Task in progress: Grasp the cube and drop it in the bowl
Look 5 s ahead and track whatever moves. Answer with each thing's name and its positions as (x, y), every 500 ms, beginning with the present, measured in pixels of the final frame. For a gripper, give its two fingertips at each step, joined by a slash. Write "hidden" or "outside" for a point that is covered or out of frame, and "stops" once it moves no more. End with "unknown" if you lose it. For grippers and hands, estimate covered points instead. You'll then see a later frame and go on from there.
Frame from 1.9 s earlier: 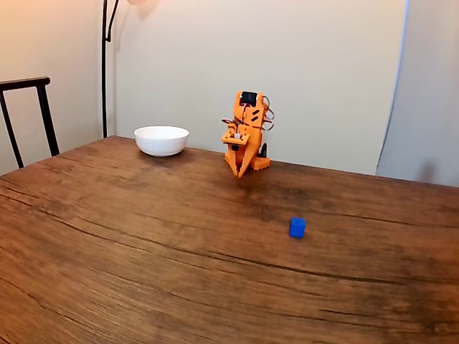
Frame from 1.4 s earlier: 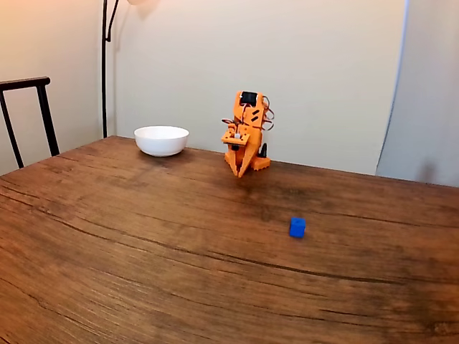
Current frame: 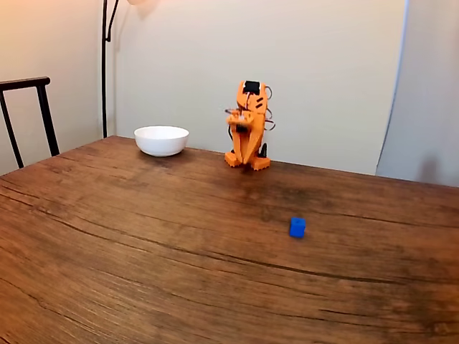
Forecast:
gripper: (244, 159)/(244, 159) (247, 136)/(247, 136) (261, 132)/(261, 132) (278, 148)/(278, 148) (300, 179)/(300, 179) (309, 197)/(309, 197) (313, 211)/(296, 211) (318, 209)/(286, 210) (318, 227)/(286, 229) (317, 230)/(285, 233) (317, 232)/(299, 235)

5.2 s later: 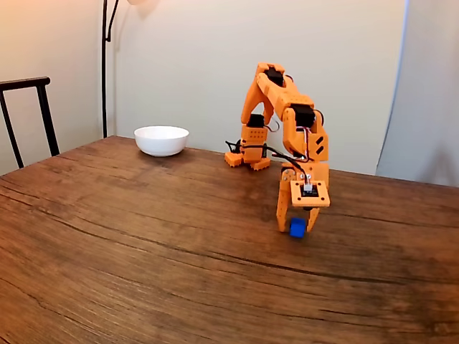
blue cube: (298, 227) (300, 227) (296, 209) (257, 169) (219, 129) (197, 112) (179, 101) (171, 109) (167, 122) (165, 138) (171, 139)
gripper: (317, 233)/(303, 235) (317, 233)/(309, 233) (312, 215)/(303, 216) (275, 170)/(264, 169) (222, 129)/(212, 128) (191, 108)/(185, 108) (166, 99)/(165, 99) (156, 98)/(160, 99) (155, 117)/(159, 117) (152, 121)/(158, 122) (151, 121)/(160, 123)

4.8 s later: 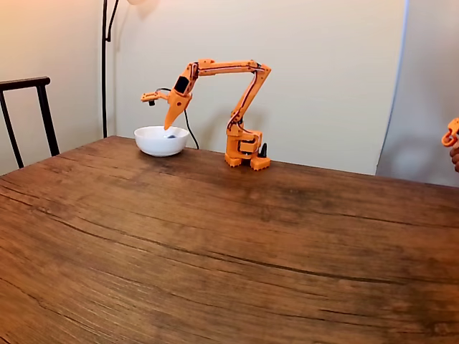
gripper: (152, 121)/(161, 123) (151, 122)/(158, 123) (164, 106)/(164, 106) (199, 109)/(199, 109) (214, 133)/(214, 133) (228, 137)/(228, 137) (229, 156)/(229, 156) (234, 170)/(234, 170) (236, 174)/(236, 174) stops

